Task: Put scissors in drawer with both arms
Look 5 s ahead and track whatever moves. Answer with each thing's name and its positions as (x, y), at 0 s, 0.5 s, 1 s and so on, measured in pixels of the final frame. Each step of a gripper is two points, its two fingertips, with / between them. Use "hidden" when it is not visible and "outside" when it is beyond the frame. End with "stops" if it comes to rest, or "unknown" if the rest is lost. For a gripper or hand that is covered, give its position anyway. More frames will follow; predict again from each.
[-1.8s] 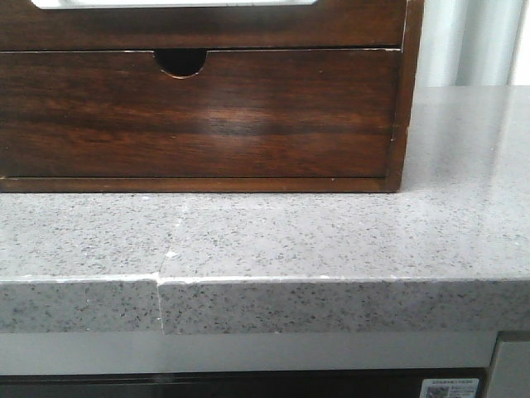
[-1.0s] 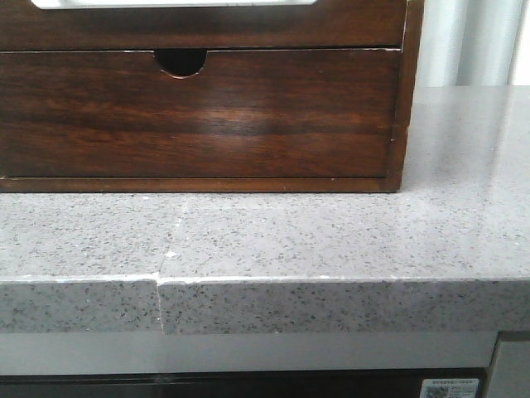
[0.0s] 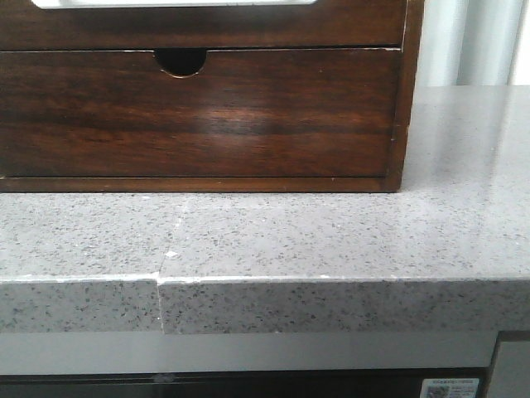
dark wooden drawer with white handle: (199, 23) (199, 23) (199, 23) (199, 23) (199, 23) (199, 23) (199, 23) (199, 23) (203, 25) (224, 33) (236, 39)
left gripper: outside outside outside outside outside outside (68, 35)/(63, 25) (82, 18)/(76, 9) (74, 10)/(68, 2) (27, 17)/(20, 6) outside

